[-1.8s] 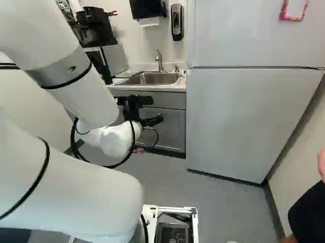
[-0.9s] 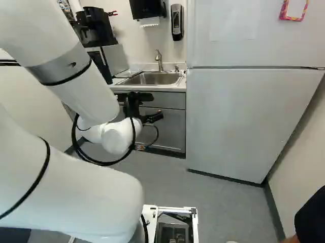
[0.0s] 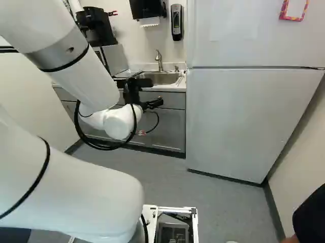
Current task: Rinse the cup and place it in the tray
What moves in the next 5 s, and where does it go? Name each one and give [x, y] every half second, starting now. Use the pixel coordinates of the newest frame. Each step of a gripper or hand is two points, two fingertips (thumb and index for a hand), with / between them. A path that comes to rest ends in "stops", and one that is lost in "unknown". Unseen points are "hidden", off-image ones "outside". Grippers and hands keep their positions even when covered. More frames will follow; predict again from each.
black robot gripper: [131, 96]/[160, 98] [131, 89]/[160, 91] [131, 82]/[160, 83] [131, 76]/[159, 77] [131, 71]/[159, 72] [130, 67]/[159, 69] [130, 63]/[159, 65] [130, 59]/[159, 60] [130, 54]/[159, 56] [129, 50]/[159, 51] [129, 45]/[159, 46]

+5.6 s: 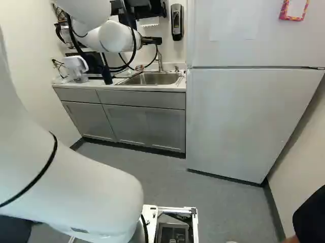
metal faucet handle: [159, 54] [159, 54] [159, 54] [158, 54] [161, 54] [164, 54] [174, 55] [184, 56] [192, 56] stops
human hand: outside outside [322, 166]/[308, 190] [323, 181]/[313, 206] outside outside outside outside outside outside outside

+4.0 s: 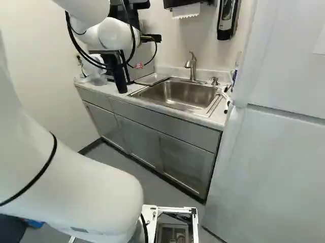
black robot gripper: [128, 38]/[158, 39] [130, 38]/[160, 39] [132, 38]/[161, 39] [134, 38]/[163, 39] [142, 39]/[169, 40] [149, 43]/[175, 44] [155, 47]/[180, 49] [161, 51]/[186, 53] [166, 52]/[189, 54] [167, 49]/[190, 51] [168, 47]/[191, 49]

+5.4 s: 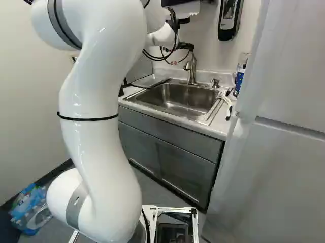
black robot gripper: [168, 47]/[191, 49] [170, 49]/[194, 51] [171, 60]/[195, 62] [168, 75]/[193, 77] [169, 71]/[194, 74] [171, 63]/[195, 65] [172, 54]/[197, 56] [171, 51]/[195, 53] [169, 50]/[192, 52] [169, 52]/[192, 54] [169, 49]/[192, 51]

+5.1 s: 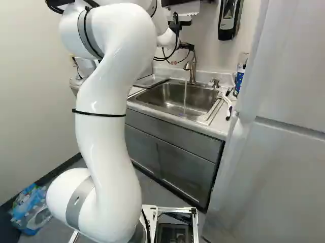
black robot gripper: [170, 48]/[192, 50] [169, 48]/[192, 50] [170, 52]/[194, 53] [172, 55]/[196, 56] [169, 62]/[193, 63] [165, 69]/[189, 70] [161, 76]/[185, 78] [153, 77]/[177, 78] [144, 77]/[169, 78] [136, 78]/[161, 78] [127, 78]/[152, 78]

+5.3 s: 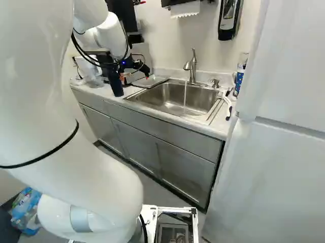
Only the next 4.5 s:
black robot gripper: [122, 78]/[147, 78] [114, 79]/[139, 78] [109, 80]/[134, 78] [106, 80]/[129, 77] [105, 79]/[128, 76] [105, 78]/[127, 75] [105, 78]/[127, 76] [105, 78]/[127, 76] stops

